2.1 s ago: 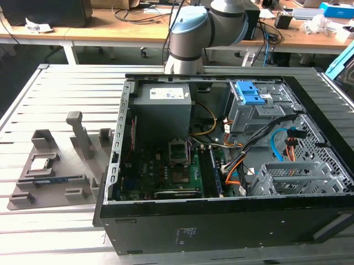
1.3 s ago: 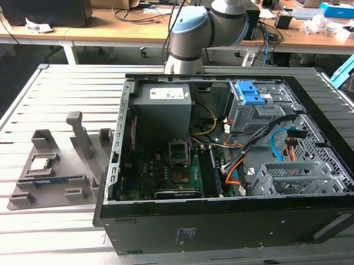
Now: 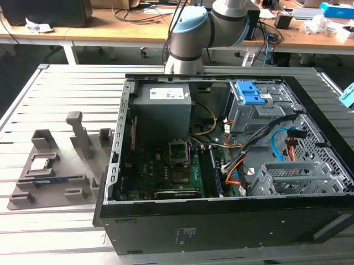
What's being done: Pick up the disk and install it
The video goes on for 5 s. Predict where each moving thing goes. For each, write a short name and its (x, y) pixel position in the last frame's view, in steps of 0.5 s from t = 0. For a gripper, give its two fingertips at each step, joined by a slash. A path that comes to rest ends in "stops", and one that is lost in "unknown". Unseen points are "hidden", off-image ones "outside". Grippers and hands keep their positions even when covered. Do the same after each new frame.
hard disk in blue caddy: (349, 96) (350, 104) (351, 111) (350, 117) (349, 124) (349, 130) (347, 132) (345, 132) (343, 133) (342, 133) (340, 132)

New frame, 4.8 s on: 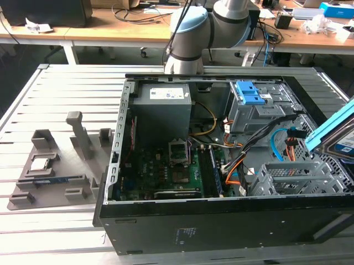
hard disk in blue caddy: (341, 133) (340, 129) (340, 127) (340, 127) (338, 126) (335, 124) (330, 124) (326, 125) (324, 125) (322, 128) (317, 134)
gripper: outside outside outside (350, 109)/outside (350, 109)/outside (346, 105)/outside (332, 107)/(343, 120) (330, 108)/(340, 121) (329, 108)/(340, 121) (328, 111)/(337, 124) (323, 118)/(332, 131)

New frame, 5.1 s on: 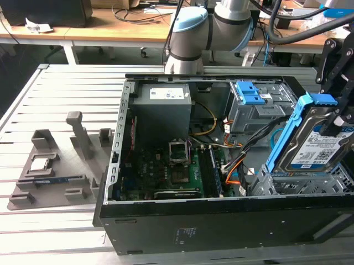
hard disk in blue caddy: (316, 135) (313, 140) (309, 144) (306, 149) (304, 151) (303, 153) (301, 155) (292, 172) (288, 179) stops
gripper: (322, 119)/(331, 132) (319, 122)/(328, 135) (315, 128)/(324, 141) (311, 133)/(320, 146) (310, 135)/(318, 148) (308, 137)/(316, 150) (306, 140)/(314, 152) (306, 140)/(314, 153) (305, 138)/(315, 154) (310, 146)/(310, 147) (310, 146)/(310, 146)

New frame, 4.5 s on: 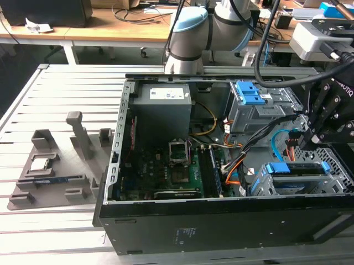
gripper: (310, 146)/(310, 147) (310, 146)/(310, 146) (310, 146)/(310, 146) (307, 142)/(312, 151) (306, 140)/(314, 153) (313, 138)/(321, 151) (318, 136)/(326, 148) (324, 133)/(332, 144) (323, 127)/(331, 138) (318, 120)/(326, 130) (314, 115)/(321, 125)

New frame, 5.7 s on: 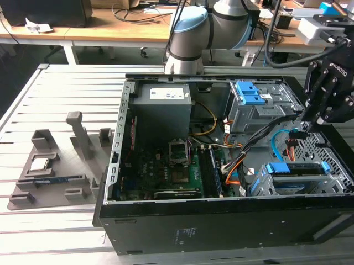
SATA power cable with black connector: (294, 143) (294, 143) (294, 143) (294, 143) (293, 143) (293, 144) (299, 150) (303, 155) stops
gripper: (309, 120)/(315, 130) (304, 126)/(311, 135) (300, 130)/(306, 140) (300, 131)/(306, 140) (302, 134)/(304, 137) (302, 135)/(304, 137) (307, 143)/(309, 145) (314, 155)/(316, 158) (314, 157)/(315, 160) stops

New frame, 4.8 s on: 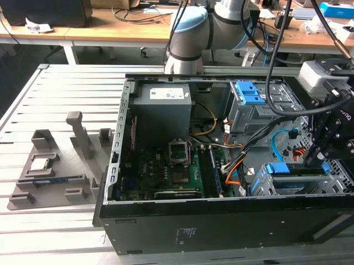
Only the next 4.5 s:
gripper: (313, 159)/(315, 162) (313, 160)/(315, 163) (312, 162)/(314, 165) (312, 160)/(316, 166) (325, 148)/(325, 149) (331, 140)/(332, 140) (332, 139)/(332, 140) (332, 139)/(332, 140) (329, 135)/(335, 144) (313, 125)/(321, 136)

